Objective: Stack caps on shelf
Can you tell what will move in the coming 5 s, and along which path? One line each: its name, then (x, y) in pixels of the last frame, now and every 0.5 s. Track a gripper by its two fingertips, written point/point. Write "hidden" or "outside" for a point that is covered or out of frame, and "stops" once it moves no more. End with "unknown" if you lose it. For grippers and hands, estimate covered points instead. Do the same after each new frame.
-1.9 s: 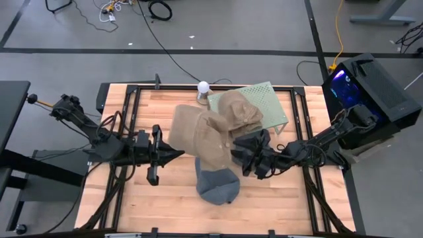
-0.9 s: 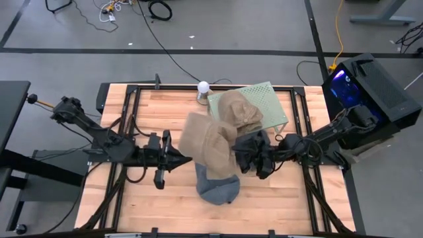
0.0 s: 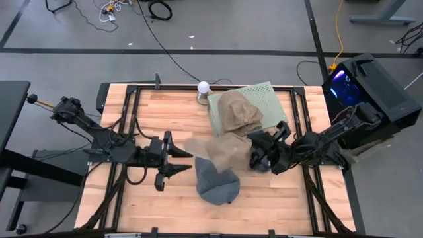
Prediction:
tan cap: (223, 151) (236, 128) (239, 110) (240, 93) (238, 90) (235, 97) (235, 103) (235, 104) (233, 100) stops
robot's left gripper: (193, 156)/(192, 167) (193, 160)/(190, 176) (193, 155)/(192, 170) (193, 153)/(193, 167) (195, 145)/(196, 159) stops
robot's right gripper: (246, 139)/(246, 138) (260, 118)/(260, 117) (259, 71)/(259, 70) (251, 67)/(251, 67) (241, 67)/(242, 67) (245, 79)/(245, 78) (248, 88)/(248, 87) (248, 89)/(248, 88) (246, 70)/(247, 69) (237, 77)/(237, 76) (243, 82)/(243, 81)

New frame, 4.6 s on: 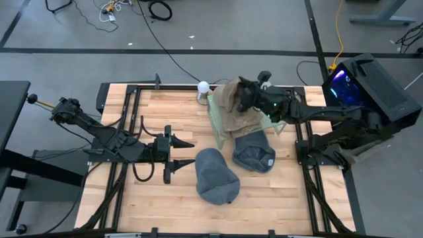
tan cap: (231, 96) (232, 100) (234, 104) (236, 107) (238, 110) (240, 112) stops
robot's left gripper: (195, 146)/(196, 160) (195, 146)/(195, 160) (195, 146)/(195, 160) (194, 146)/(195, 160) (194, 147)/(195, 161) (194, 145)/(195, 160) (198, 137)/(200, 150) (209, 132)/(212, 141) (217, 135)/(217, 136) (220, 122)/(223, 131) (224, 113)/(230, 125)
robot's right gripper: (238, 79)/(239, 79) (244, 81)/(244, 80) (242, 94)/(243, 93) (243, 108)/(243, 107) (244, 120)/(244, 118) (243, 126)/(244, 121) (247, 125)/(249, 112) (246, 156)/(245, 153) (238, 161)/(238, 161) (240, 153)/(240, 153) (239, 140)/(239, 140)

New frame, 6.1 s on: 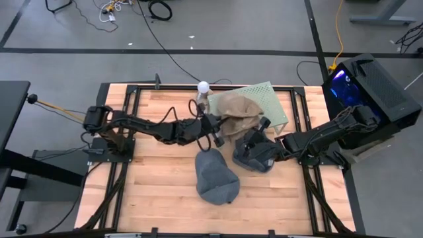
tan cap: (239, 111) (235, 111) (231, 114) (228, 118) (228, 117) (230, 115) (236, 111) (244, 108) (245, 108) (247, 111) (249, 113)
tan cap: (239, 119) (237, 119) (234, 121) (231, 125) (231, 125) (232, 122) (238, 117) (246, 113) (247, 115) (248, 119) (249, 123)
robot's left gripper: (228, 118)/(228, 118) (223, 121)/(224, 121) (224, 122)/(225, 123) (222, 129)/(222, 129) (226, 128)/(227, 130) (229, 130)/(230, 132) (242, 124)/(243, 127) (248, 117)/(249, 119) (251, 120)/(251, 121) (250, 121)/(251, 124) (248, 124)/(248, 132)
robot's right gripper: (239, 127)/(239, 127) (238, 126)/(238, 126) (242, 121)/(242, 121) (241, 121)/(241, 121) (236, 121)/(236, 121) (235, 120)/(235, 120) (238, 113)/(238, 113) (246, 107)/(246, 107) (252, 109)/(252, 109) (257, 111)/(257, 111) (260, 115)/(265, 109)

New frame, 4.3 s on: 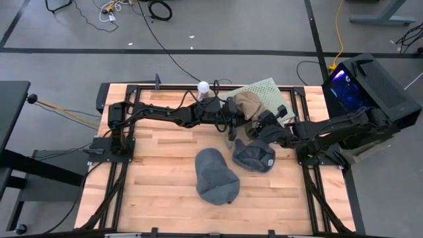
robot's left gripper: (251, 120)/(251, 122) (249, 124)/(250, 131) (245, 123)/(246, 130) (245, 121)/(246, 128) (245, 121)/(246, 128) (246, 121)/(247, 128) (246, 120)/(247, 127) (246, 120)/(247, 127) (246, 120)/(247, 127) (246, 120)/(247, 127) (240, 137)/(239, 142)
robot's right gripper: (256, 111)/(256, 111) (259, 114)/(262, 110) (265, 115)/(270, 109) (268, 129)/(271, 124) (259, 137)/(261, 131) (253, 133)/(256, 126) (252, 132)/(255, 125) (252, 137)/(255, 130) (257, 134)/(260, 128) (253, 125)/(257, 119) (254, 120)/(255, 120)

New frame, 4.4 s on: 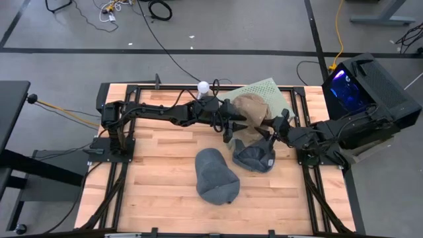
robot's left gripper: (246, 120)/(247, 127) (243, 130)/(243, 137) (242, 142)/(242, 143) (246, 126)/(246, 127) (242, 121)/(242, 121) (246, 140)/(246, 141) (244, 127)/(244, 127) (244, 121)/(244, 122) (247, 136)/(247, 137) (245, 131)/(246, 132) (241, 128)/(241, 129)
robot's right gripper: (255, 127)/(258, 121) (254, 121)/(255, 120) (250, 119)/(251, 119) (249, 122)/(249, 122) (248, 127)/(248, 127) (249, 126)/(250, 126) (249, 128)/(249, 128) (250, 128)/(250, 128) (251, 125)/(251, 125) (246, 131)/(246, 130) (248, 131)/(251, 124)

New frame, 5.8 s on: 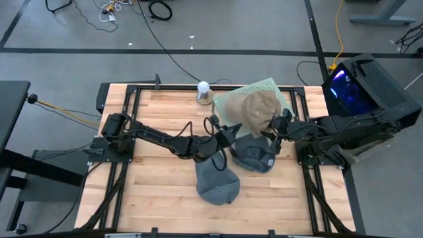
tan cap: (255, 110) (255, 110) (254, 110) (254, 110) (254, 110) (254, 109) (253, 104) stops
tan cap: (256, 114) (256, 114) (256, 114) (256, 114) (256, 114) (255, 112) (254, 107) stops
robot's left gripper: (241, 123)/(241, 123) (238, 128)/(238, 128) (233, 133)/(233, 133) (241, 148)/(241, 148) (236, 155)/(236, 155) (228, 132)/(228, 133) (227, 122)/(227, 122) (226, 119)/(226, 119) (231, 116)/(231, 116) (239, 109)/(239, 109) (241, 102)/(241, 102)
robot's right gripper: (261, 132)/(264, 125) (265, 130)/(268, 123) (270, 134)/(273, 127) (259, 146)/(260, 141) (254, 149)/(254, 149) (246, 138)/(246, 138) (241, 130)/(241, 130) (245, 122)/(245, 121) (263, 119)/(263, 119) (283, 115)/(283, 115) (278, 110)/(278, 110)

